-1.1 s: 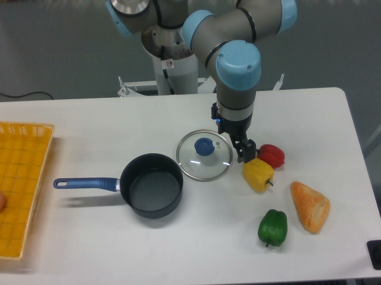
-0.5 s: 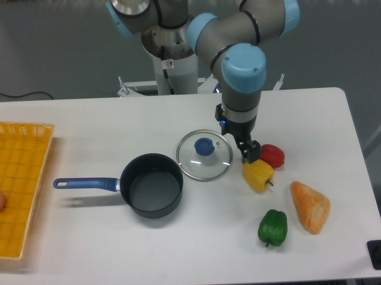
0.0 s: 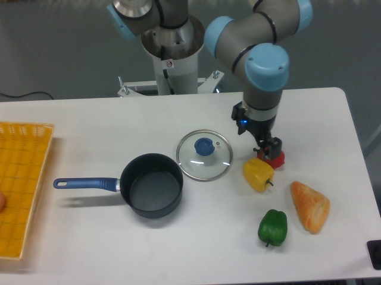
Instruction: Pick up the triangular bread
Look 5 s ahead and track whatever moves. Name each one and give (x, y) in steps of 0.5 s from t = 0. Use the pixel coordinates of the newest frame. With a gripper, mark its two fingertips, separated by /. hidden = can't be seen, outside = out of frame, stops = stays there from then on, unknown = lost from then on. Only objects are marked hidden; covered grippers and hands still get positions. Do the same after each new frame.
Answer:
gripper: (263, 158)/(240, 135) (293, 162)/(266, 142) (316, 174)/(283, 161) (327, 192)/(293, 183) (331, 197)/(298, 190) (330, 197)/(298, 190) (331, 199)/(299, 192) (327, 201)/(297, 194) (320, 201)/(298, 194) (316, 199)/(303, 195) (314, 196)/(307, 193)

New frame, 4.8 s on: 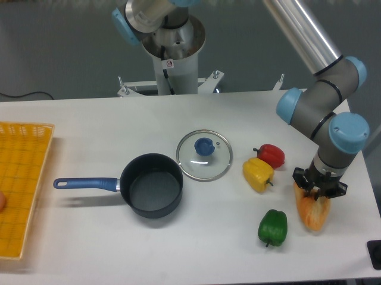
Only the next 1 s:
triangular bread: (312, 205) (311, 199) (301, 186)
gripper: (315, 198)/(305, 194) (313, 193)/(307, 191) (304, 178)/(297, 175)

